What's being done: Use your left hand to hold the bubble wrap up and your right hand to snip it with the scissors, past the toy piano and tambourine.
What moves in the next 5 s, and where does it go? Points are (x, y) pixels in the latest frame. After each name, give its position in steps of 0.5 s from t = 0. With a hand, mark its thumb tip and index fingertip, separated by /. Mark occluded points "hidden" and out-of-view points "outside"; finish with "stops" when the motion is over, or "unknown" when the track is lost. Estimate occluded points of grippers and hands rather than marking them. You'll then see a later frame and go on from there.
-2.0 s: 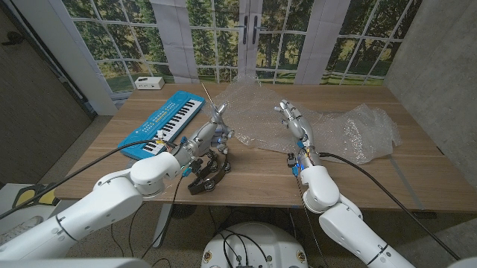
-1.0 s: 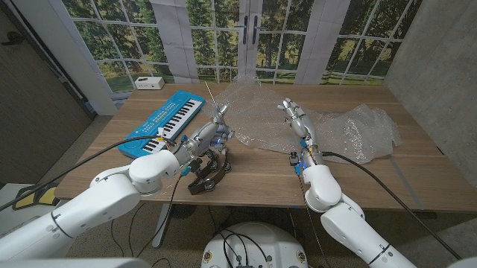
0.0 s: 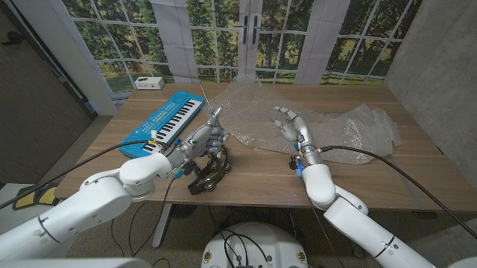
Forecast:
right robot hand: (271, 120)/(274, 108) (256, 124)/(261, 110) (241, 127)/(248, 112) (233, 130)/(242, 114) (228, 132)/(237, 116) (224, 134)/(233, 119) (221, 137)/(230, 123) (222, 138)/(231, 122) (223, 138)/(232, 121) (227, 137)/(235, 121) (231, 138)/(238, 120)

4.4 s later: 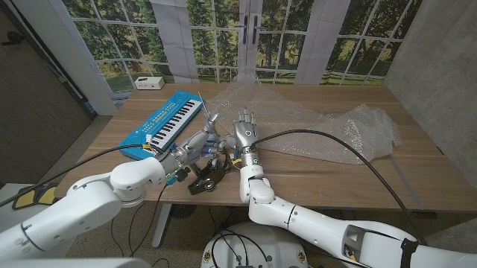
scissors: (210, 122) (211, 122) (211, 122) (212, 121) (215, 121) (218, 121) (222, 122) (233, 127) (243, 131) stops
left robot hand: (218, 115)/(225, 141) (218, 114)/(225, 141) (218, 114)/(226, 140) (218, 113)/(226, 139) (221, 113)/(228, 139) (224, 113)/(230, 139) (228, 113)/(234, 139) (239, 117)/(242, 144) (250, 121)/(250, 150) stops
right robot hand: (226, 137)/(234, 121) (230, 138)/(238, 120) (234, 139)/(241, 118) (238, 141)/(245, 117) (240, 136)/(247, 115) (243, 132)/(248, 113) (246, 127)/(249, 110) (249, 123)/(252, 107) (248, 121)/(251, 104) (252, 119)/(253, 102) (255, 118)/(256, 101)

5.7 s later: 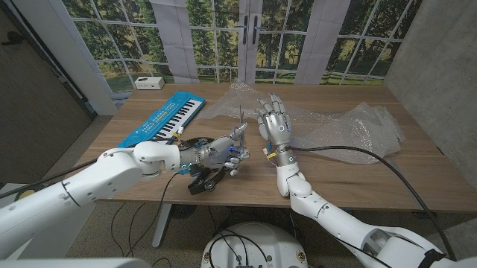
scissors: (241, 135) (244, 137) (246, 138) (247, 140) stops
left robot hand: (246, 124)/(249, 153) (248, 125)/(251, 155) (250, 127)/(253, 157) (252, 128)/(254, 158) stops

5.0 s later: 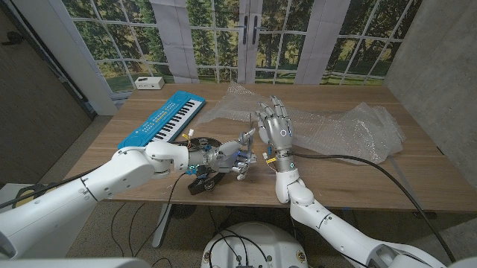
right robot hand: (259, 119)/(259, 103) (259, 120)/(258, 104) (259, 121)/(258, 105) (259, 121)/(258, 105) (258, 122)/(257, 104) (257, 122)/(256, 105) (257, 122)/(256, 106) (256, 122)/(255, 108) (257, 123)/(255, 110) (257, 123)/(255, 112) (258, 123)/(255, 114)

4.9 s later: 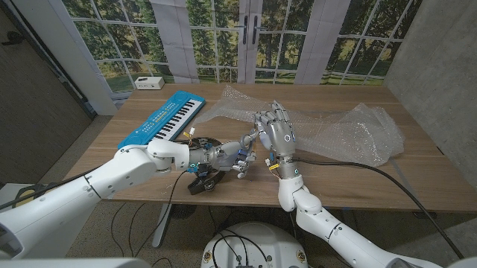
left robot hand: (259, 132)/(255, 156) (260, 132)/(255, 156) (261, 133)/(255, 156) (261, 141)/(255, 156) (262, 144)/(256, 156) (261, 143)/(255, 155) (259, 142)/(254, 155) (257, 141)/(252, 154) (253, 140)/(249, 154) (248, 137)/(247, 155) (247, 135)/(247, 155)

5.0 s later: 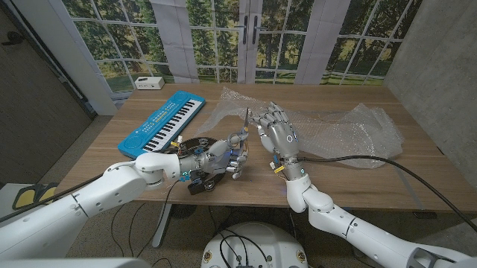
left robot hand: (247, 135)/(247, 155) (247, 135)/(247, 155) (247, 135)/(246, 156) (248, 137)/(247, 157) (250, 137)/(248, 157) (250, 136)/(248, 157) (252, 139)/(249, 158) (255, 144)/(250, 159) stops
right robot hand: (259, 126)/(252, 119) (259, 124)/(253, 116) (261, 118)/(255, 111) (259, 116)/(255, 109) (259, 117)/(254, 110) (261, 119)/(256, 111) (260, 121)/(255, 114) (260, 123)/(254, 117) (259, 125)/(253, 119) stops

